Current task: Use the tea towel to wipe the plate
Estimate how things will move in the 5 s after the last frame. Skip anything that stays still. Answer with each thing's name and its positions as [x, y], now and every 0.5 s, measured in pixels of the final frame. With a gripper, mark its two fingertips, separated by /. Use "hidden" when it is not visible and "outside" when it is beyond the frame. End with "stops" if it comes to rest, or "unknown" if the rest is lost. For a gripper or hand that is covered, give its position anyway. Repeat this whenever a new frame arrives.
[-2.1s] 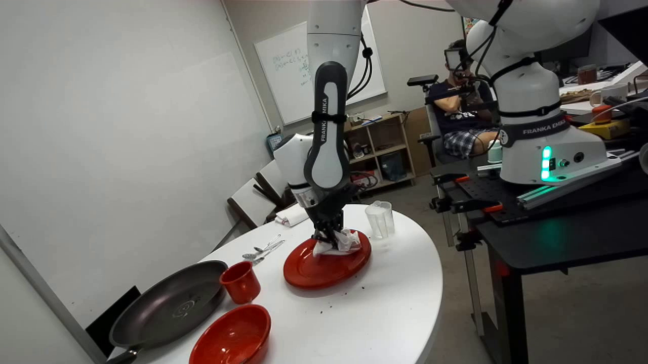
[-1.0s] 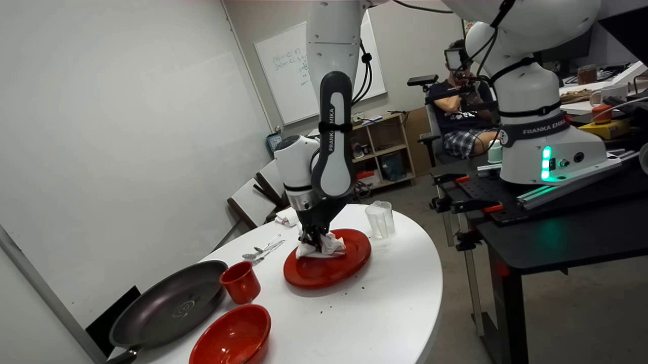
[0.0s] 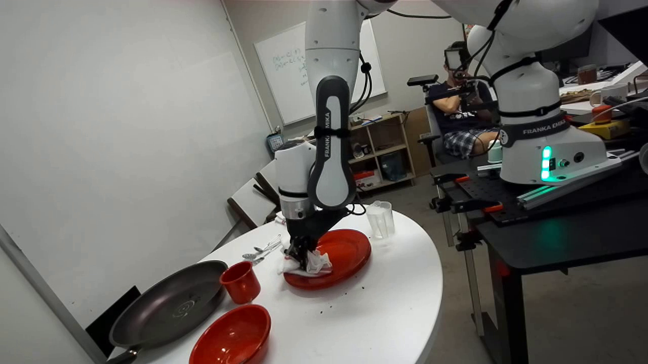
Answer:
white tea towel with red stripes: [306, 263] [303, 263] [307, 254] [317, 247] [329, 244] [338, 245] [347, 249] [336, 258] [317, 267] [309, 264] [314, 259]
gripper: [307, 268]/[304, 270] [305, 270]/[302, 273] [307, 258]/[305, 260] [319, 251]/[317, 254] [332, 247]/[330, 250] [340, 250]/[338, 252] [353, 253]/[351, 256] [340, 264]/[338, 267] [320, 275]/[318, 277] [312, 270]/[309, 272] [317, 261]/[314, 263]

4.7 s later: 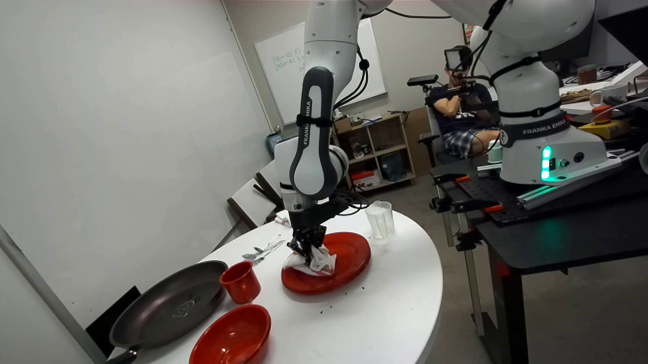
white tea towel with red stripes: [310, 261] [318, 257] [322, 258] [325, 260] [331, 264] [357, 285] [351, 302] [338, 318] [332, 324] stops
gripper: [313, 264]/[310, 266] [322, 260]/[319, 263] [321, 259]/[318, 262] [315, 255]/[313, 257] [336, 255]/[334, 258] [369, 275]/[369, 278] [372, 309]/[372, 312] [349, 333]/[349, 337] [343, 333]/[343, 339] [352, 314]/[353, 338] [343, 277]/[345, 305]

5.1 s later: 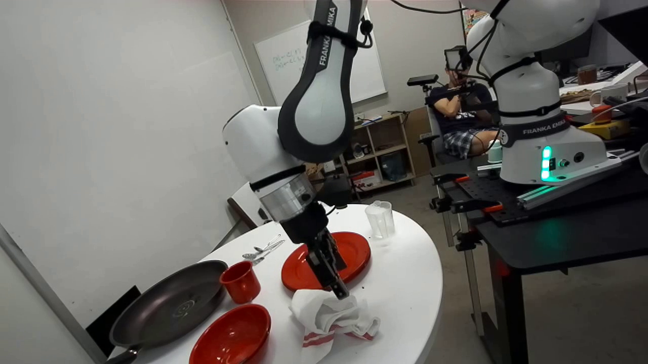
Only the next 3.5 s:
gripper: [342, 271]/[344, 298] [336, 222]/[333, 242] [341, 198]/[334, 214] [345, 188]/[337, 202] [344, 181]/[336, 194] [348, 178]/[339, 190] stops

